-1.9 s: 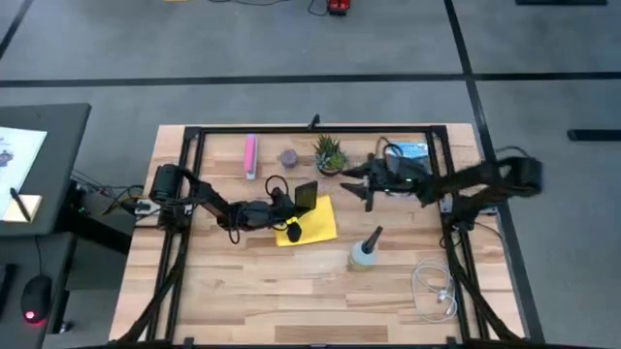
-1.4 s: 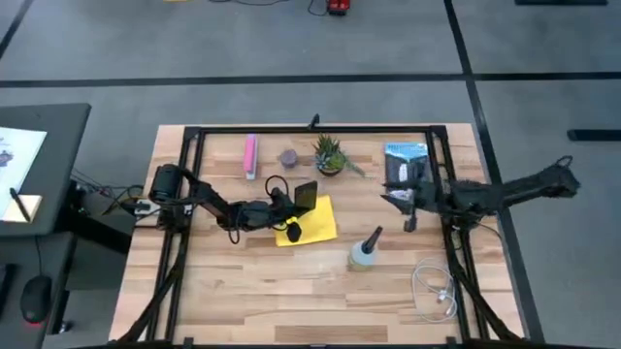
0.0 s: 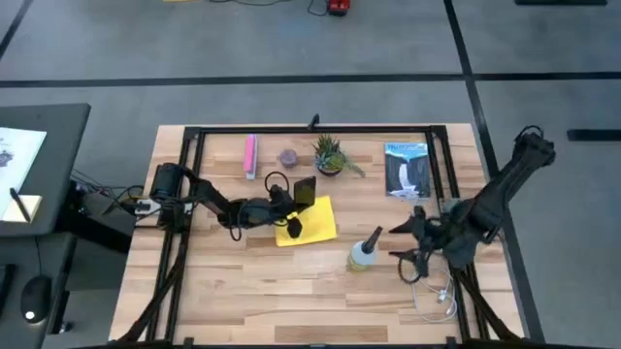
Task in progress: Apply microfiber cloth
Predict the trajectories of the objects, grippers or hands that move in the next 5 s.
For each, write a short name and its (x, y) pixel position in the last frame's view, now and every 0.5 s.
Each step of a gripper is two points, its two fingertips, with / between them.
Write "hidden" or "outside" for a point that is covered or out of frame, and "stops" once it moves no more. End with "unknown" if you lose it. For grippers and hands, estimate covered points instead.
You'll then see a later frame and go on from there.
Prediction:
spray bottle: (364, 252) (363, 252) (363, 253) (360, 253) (354, 247) (348, 242) stops
right gripper: (388, 232)/(388, 253) (370, 240)/(363, 261) (362, 241)/(355, 260) (357, 242)/(353, 257) (349, 238)/(347, 253) (341, 233)/(342, 250) (337, 230)/(340, 248) (343, 226)/(346, 247) (356, 225)/(357, 244) (357, 224)/(359, 244) (352, 219)/(356, 244)

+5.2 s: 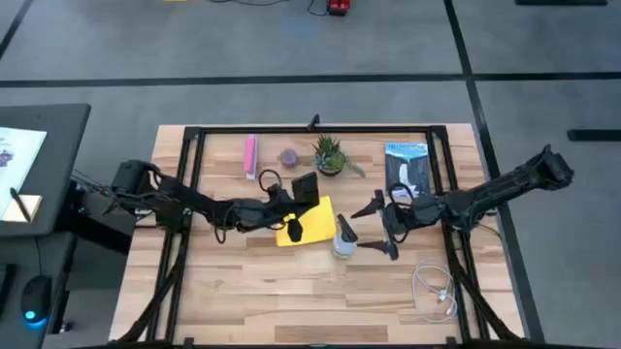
black smartphone: (306, 191) (311, 193) (313, 193) (313, 192) (312, 191) (312, 191) (318, 194) stops
left gripper: (310, 202)/(310, 206) (315, 204)/(314, 208) (316, 204)/(315, 208) (316, 204)/(315, 208) (316, 204)/(315, 207) (316, 204)/(315, 207) (321, 207)/(320, 210) stops
right gripper: (349, 217)/(356, 245) (343, 215)/(351, 245) (339, 214)/(346, 245) (335, 215)/(343, 245) (332, 215)/(340, 245) (332, 215)/(340, 245) (332, 215)/(340, 245) (333, 218)/(340, 245) (334, 220)/(341, 245) (333, 216)/(339, 243) (331, 212)/(338, 240)

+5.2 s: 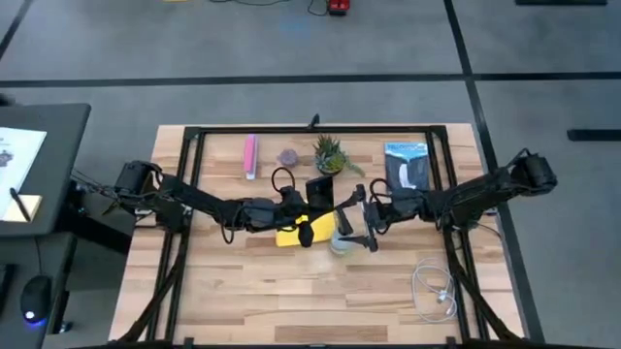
right gripper: (331, 210)/(338, 239) (333, 215)/(340, 245) (333, 217)/(341, 247) (333, 220)/(342, 249) (333, 223)/(343, 251) (333, 219)/(342, 248) (333, 224)/(343, 253) (334, 228)/(343, 251) (334, 226)/(342, 248) (337, 228)/(345, 250) (341, 228)/(348, 250)

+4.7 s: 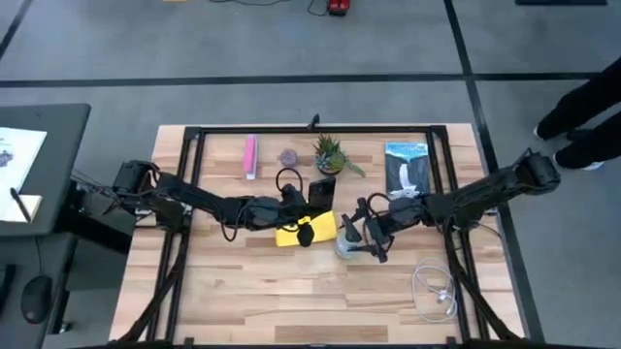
black smartphone: (321, 196) (314, 196) (308, 199) (298, 207) (291, 217) (290, 221) (289, 221) (287, 223) (281, 230) (267, 231) (256, 227)
spray bottle: (347, 239) (349, 237) (349, 235) (364, 222) (381, 214) (387, 211) (391, 208) stops
left gripper: (323, 207)/(322, 211) (315, 207)/(314, 211) (309, 211)/(308, 214) (298, 219)/(297, 223) (290, 228)/(289, 232) (289, 232)/(288, 236) (288, 232)/(287, 236) (286, 234)/(285, 238) (280, 240)/(279, 244) (266, 240)/(265, 244) (256, 237)/(255, 240)
right gripper: (338, 229)/(346, 250) (343, 227)/(349, 250) (344, 227)/(347, 245) (357, 217)/(357, 230) (371, 206)/(369, 220) (379, 203)/(377, 217) (387, 199)/(385, 215) (392, 225)/(388, 239) (348, 244)/(346, 261) (307, 230)/(307, 248) (297, 220)/(297, 227)

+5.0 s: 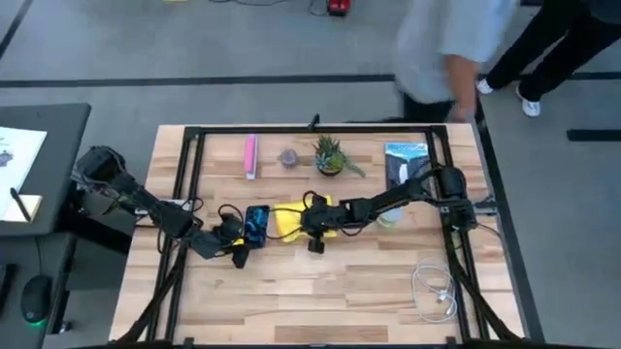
black smartphone: (256, 227) (265, 232) (275, 234) (282, 229) (283, 231) (283, 232) (283, 232) (283, 228) stops
yellow microfiber cloth: (304, 218) (291, 221) (283, 225) (288, 229) (287, 229) (291, 206) (299, 201) (292, 223) (286, 230) stops
left gripper: (256, 237)/(255, 240) (266, 240)/(265, 244) (276, 242)/(275, 246) (282, 239)/(281, 243) (282, 241)/(281, 245) (282, 241)/(281, 245) (282, 241)/(281, 245) (283, 238)/(282, 242) stops
right gripper: (297, 220)/(297, 227) (288, 224)/(288, 229) (281, 229)/(281, 232) (285, 235)/(285, 239) (283, 234)/(283, 238) (291, 209)/(290, 213) (304, 203)/(301, 206) (298, 231)/(297, 235) (287, 239)/(286, 243) (282, 239)/(282, 243) (282, 236)/(282, 240)

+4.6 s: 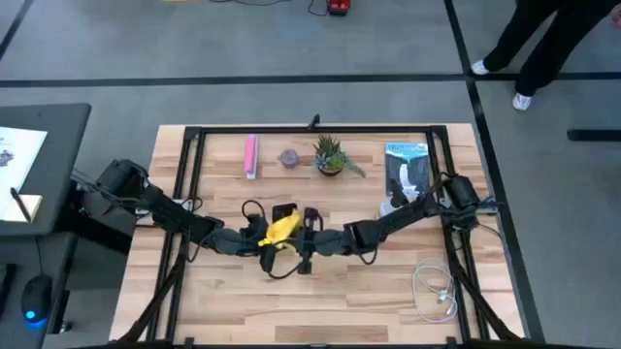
yellow microfiber cloth: (285, 230) (286, 227) (286, 224) (286, 221) (287, 219) (288, 217) (291, 229) (293, 214) (292, 225) (291, 231) (290, 231)
right gripper: (281, 238)/(281, 242) (283, 235)/(282, 239) (284, 232)/(283, 236) (285, 229)/(284, 233) (287, 228)/(286, 232) (288, 228)/(287, 232) (291, 236)/(290, 240) (287, 216)/(286, 220) (288, 225)/(287, 229) (287, 232)/(287, 235) (285, 230)/(285, 234)

